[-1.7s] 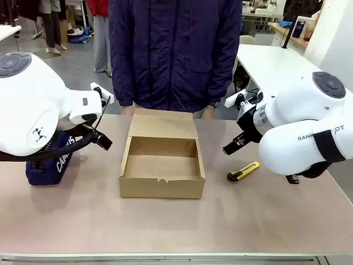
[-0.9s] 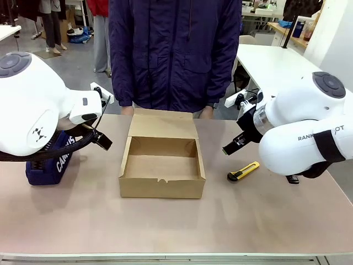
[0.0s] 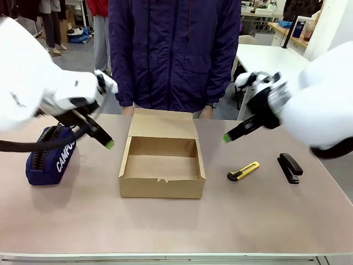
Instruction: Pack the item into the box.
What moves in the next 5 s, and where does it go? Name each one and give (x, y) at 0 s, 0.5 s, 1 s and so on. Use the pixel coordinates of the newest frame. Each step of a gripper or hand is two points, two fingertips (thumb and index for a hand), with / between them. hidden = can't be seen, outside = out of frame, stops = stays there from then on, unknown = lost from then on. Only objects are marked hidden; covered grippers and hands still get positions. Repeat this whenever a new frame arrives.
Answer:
hand on the left: (134, 121)/(130, 129) (134, 121)/(130, 129) (131, 119)/(125, 128) (116, 112)/(102, 122) (100, 105)/(79, 115) (91, 101)/(65, 111) stops
robot's left gripper: (118, 148)/(102, 134) (35, 114)/(34, 113) outside outside/(1, 121) outside outside outside (24, 108)/(9, 121) (76, 122)/(53, 126) (71, 134)/(43, 135) (73, 140)/(45, 140)
robot's right gripper: (246, 129)/(228, 138) (321, 111)/(313, 105) outside outside outside stops

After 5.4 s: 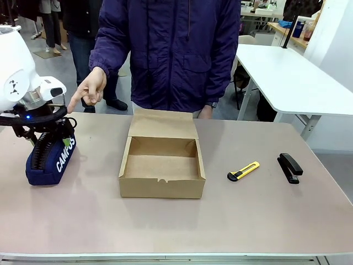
navy CAMPUS pencil case: (52, 155) (52, 155) (51, 155) (49, 156) (47, 156) (39, 154) (30, 141) (30, 118) (97, 105) (137, 125) (150, 155)
hand on the left: (94, 102)/(69, 112) (94, 102)/(70, 112) (94, 101)/(70, 112) (95, 100)/(71, 111) (96, 99)/(71, 110) (98, 97)/(73, 106) (111, 98)/(92, 107) (143, 108)/(137, 114) (127, 109)/(121, 116) (126, 117)/(121, 123) (125, 120)/(120, 127)
hand on the right: (197, 121)/(201, 130) (199, 121)/(202, 130) (199, 121)/(202, 130) (199, 121)/(202, 130) (199, 121)/(203, 130) (200, 121)/(203, 130) (203, 121)/(206, 130) (208, 120)/(211, 129) (197, 119)/(201, 129) stops
robot's left gripper: (75, 148)/(48, 147) (75, 151)/(47, 150) (62, 154)/(56, 154) (61, 156)/(54, 155) (57, 156)/(55, 155) (53, 155)/(50, 155) (31, 141)/(29, 140) (37, 118)/(36, 117) (100, 105)/(99, 103) (147, 121)/(147, 119) (156, 152)/(155, 151)

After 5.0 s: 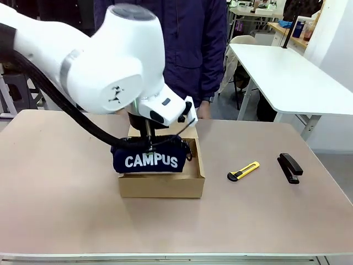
navy CAMPUS pencil case: (150, 155) (161, 156) (169, 149) (175, 143) (176, 153) (175, 159) (171, 166) stops
cardboard box with hinged lid: (162, 156) (170, 155) (175, 154) (178, 153) (177, 153) (175, 154) stops
hand on the left: (125, 120)/(120, 127) (132, 120)/(127, 127) (138, 120)/(133, 127) (142, 119)/(138, 127) stops
hand on the right: (196, 119)/(200, 128) (200, 120)/(204, 129) (202, 119)/(206, 128) stops
robot's left gripper: (156, 152)/(155, 151) (166, 156)/(166, 154) (175, 149)/(175, 147) (180, 140)/(180, 138) (181, 153)/(180, 151) (181, 159)/(181, 157) (177, 164)/(177, 162) (178, 172)/(176, 155) (179, 167)/(177, 151) (182, 161)/(179, 139) (177, 143)/(170, 126)

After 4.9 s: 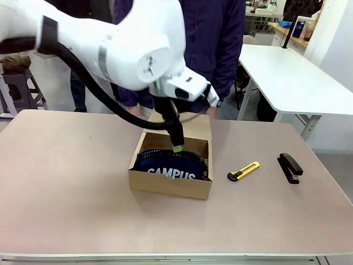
hand on the left: (141, 119)/(136, 127) (141, 119)/(136, 127) (141, 119)/(136, 127) (140, 119)/(135, 127) (139, 119)/(134, 127) (139, 118)/(134, 126) (141, 115)/(135, 123) outside (162, 131)/(150, 145) (164, 128)/(151, 141) (167, 124)/(154, 138)
hand on the right: (204, 119)/(207, 129) (204, 119)/(207, 129) (204, 119)/(207, 129) (203, 119)/(206, 129) (202, 119)/(206, 129) (202, 118)/(205, 127) (201, 115)/(206, 123) outside (180, 128)/(192, 146) (180, 126)/(192, 144) (179, 123)/(190, 140)
robot's left gripper: (182, 149)/(176, 130) (133, 107)/(124, 105) (26, 74)/(26, 97) outside/(6, 114) (0, 90)/(8, 118) (0, 90)/(8, 118) (0, 90)/(8, 118) (0, 90)/(8, 118) (0, 90)/(8, 118) (7, 86)/(15, 114) (72, 73)/(77, 104)
robot's right gripper: outside outside outside outside outside outside outside outside outside outside (347, 126)/(348, 103)

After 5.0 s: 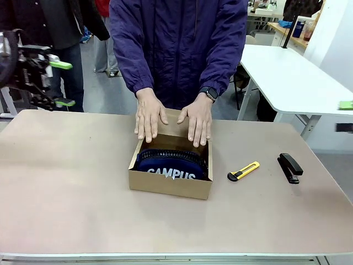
cardboard box with hinged lid: (173, 155) (173, 155) (173, 155) (173, 155) (173, 155) (173, 155) (173, 155) (173, 154) (173, 151) (174, 146) (175, 143)
hand on the left: (167, 124)/(154, 138) (150, 102)/(145, 102) (142, 117)/(138, 124) stops
hand on the right: (179, 123)/(190, 140) (199, 100)/(205, 102) (210, 119)/(214, 126) (207, 119)/(211, 128) (207, 119)/(211, 128) (206, 119)/(210, 128) (206, 119)/(210, 128) (206, 119)/(210, 128) (206, 119)/(210, 128) (206, 119)/(210, 128) outside
robot's left gripper: (72, 73)/(77, 104) (106, 94)/(103, 122) (124, 112)/(120, 135) (127, 111)/(123, 133) (136, 113)/(132, 134) (154, 117)/(149, 136) (165, 118)/(162, 136) (166, 121)/(165, 130) (165, 120)/(164, 131) (165, 116)/(164, 127) (166, 108)/(165, 116)
robot's right gripper: (347, 126)/(348, 103) (292, 126)/(289, 105) (258, 147)/(254, 127) (254, 148)/(251, 129) (240, 145)/(237, 126) (219, 139)/(215, 121) (208, 140)/(205, 123) (204, 135)/(203, 124) (204, 132)/(204, 123) (204, 126)/(204, 118) (209, 112)/(208, 105)

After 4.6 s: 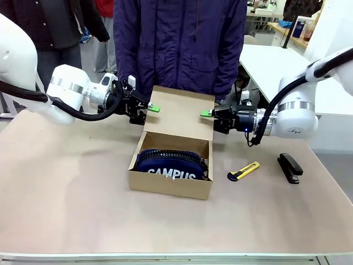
cardboard box with hinged lid: (174, 145) (175, 143) (176, 142) (175, 148) (174, 151) (173, 153) (172, 156) (172, 165) stops
hand on the left: (143, 118)/(138, 126) (142, 118)/(137, 126) (142, 118)/(137, 126) (141, 118)/(136, 126) (140, 118)/(135, 126) (140, 118)/(135, 126) (140, 118)/(135, 126) (141, 119)/(136, 127) (140, 119)/(135, 127) (135, 119)/(131, 127) (132, 119)/(128, 127)
hand on the right: (206, 119)/(210, 128) outside outside outside (205, 119)/(208, 128) (204, 119)/(208, 128) (204, 119)/(207, 128) (204, 119)/(207, 128) (203, 119)/(207, 128) (199, 119)/(203, 128) (197, 119)/(201, 128)
robot's left gripper: (165, 114)/(164, 124) (165, 107)/(165, 115) (161, 112)/(161, 117) (160, 120)/(161, 121) (158, 126)/(160, 126) (154, 123)/(157, 124) (146, 126)/(149, 126) (120, 109)/(122, 112) (151, 115)/(153, 117) (160, 139)/(158, 137) (163, 144)/(159, 140)
robot's right gripper: (205, 123)/(205, 115) (209, 112)/(209, 105) (210, 112)/(210, 108) (204, 121)/(203, 121) (206, 125)/(205, 125) (207, 126)/(207, 126) (220, 127)/(220, 128) (233, 121)/(234, 119) (211, 125)/(210, 122) (203, 142)/(199, 144) (202, 147)/(197, 152)

